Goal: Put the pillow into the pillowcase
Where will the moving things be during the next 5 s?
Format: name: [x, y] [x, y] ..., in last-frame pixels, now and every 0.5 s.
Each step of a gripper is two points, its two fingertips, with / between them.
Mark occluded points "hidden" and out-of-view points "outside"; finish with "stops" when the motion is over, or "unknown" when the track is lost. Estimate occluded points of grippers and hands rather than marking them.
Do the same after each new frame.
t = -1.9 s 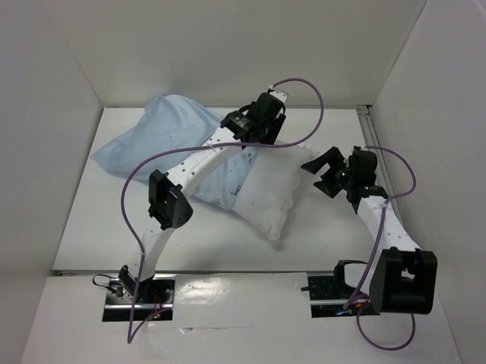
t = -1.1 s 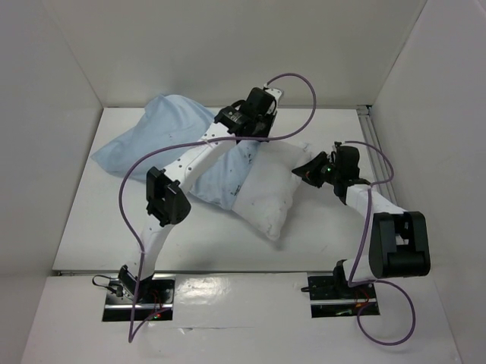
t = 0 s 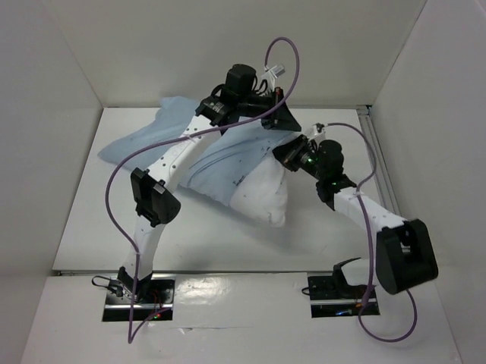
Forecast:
white pillow: [228, 162] [202, 156] [202, 156] [202, 156] [202, 148] [202, 133] [202, 118] [196, 126] [206, 136] [226, 143] [223, 138]
light blue pillowcase: [197, 149] [174, 137] [174, 137] [174, 137] [176, 133] [180, 125] [183, 118] [182, 126] [193, 135] [203, 143] [199, 140]
robot's left gripper: [302, 130]/[302, 130] [303, 158]/[312, 158] [183, 205]/[206, 204] [179, 208]/[201, 205] [173, 200]/[193, 196] [184, 193]/[184, 193] [230, 149]/[230, 149] [271, 148]/[271, 148] [279, 145]/[279, 145] [277, 140]/[277, 140] [271, 142]/[271, 142]
robot's right gripper: [267, 150]/[267, 151] [260, 166]/[261, 167] [279, 165]/[293, 177] [277, 181]/[292, 191] [276, 182]/[291, 193] [241, 202]/[258, 206] [245, 135]/[245, 135] [244, 145]/[244, 145] [256, 152]/[267, 155] [295, 163]/[320, 165] [288, 154]/[291, 154]

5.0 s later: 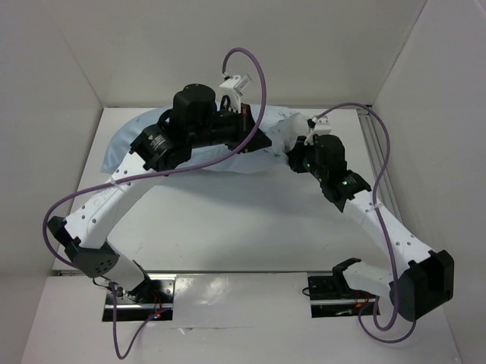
white pillow: [223, 138] [228, 147] [236, 144] [232, 141] [225, 136] [216, 143] [204, 151] [242, 163] [246, 161] stops
light blue pillowcase: [199, 140] [202, 148] [207, 148] [204, 145] [198, 143] [196, 145] [191, 143] [231, 155] [235, 151] stops
robot's left gripper: [271, 142]/[271, 142] [256, 123]/[256, 123] [251, 119]/[251, 119] [247, 120]/[247, 120] [240, 119]/[240, 119] [236, 122]/[236, 122] [254, 110]/[254, 110] [286, 144]/[300, 148] [273, 141]/[275, 142] [261, 215]/[279, 225] [268, 211]/[282, 219]
robot's right gripper: [288, 154]/[291, 154] [284, 173]/[284, 173] [296, 165]/[322, 162] [292, 145]/[320, 138] [288, 127]/[315, 114] [274, 134]/[293, 121] [270, 185]/[270, 185] [284, 218]/[284, 218] [308, 193]/[321, 200] [309, 192]/[316, 197] [303, 203]/[310, 209]

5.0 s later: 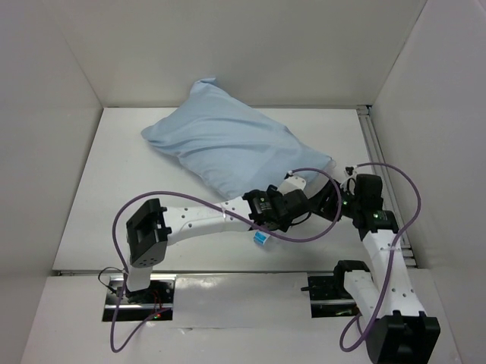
white pillow: [245, 159] [245, 159] [245, 158] [245, 158] [233, 154] [226, 145] [204, 151] [196, 175] [200, 180] [193, 180] [235, 175]
light blue pillowcase: [234, 148] [234, 148] [234, 146] [234, 146] [226, 144] [222, 143] [195, 151] [188, 174] [196, 180] [191, 180] [236, 176]
robot's left gripper: [268, 211]/[282, 219] [273, 211]/[274, 211] [272, 204]/[272, 204] [270, 204]/[270, 204] [276, 200]/[276, 200] [295, 182]/[295, 182] [300, 178]/[300, 178] [284, 157]/[302, 163] [199, 149]/[220, 147] [137, 176]/[158, 166] [149, 161]/[169, 153]
robot's right gripper: [303, 203]/[310, 209] [292, 215]/[301, 224] [291, 210]/[293, 212] [292, 207]/[292, 207] [281, 203]/[286, 206] [270, 155]/[270, 155] [237, 161]/[237, 161] [268, 171]/[281, 178] [299, 178]/[320, 189] [240, 187]/[253, 188] [305, 163]/[306, 163]

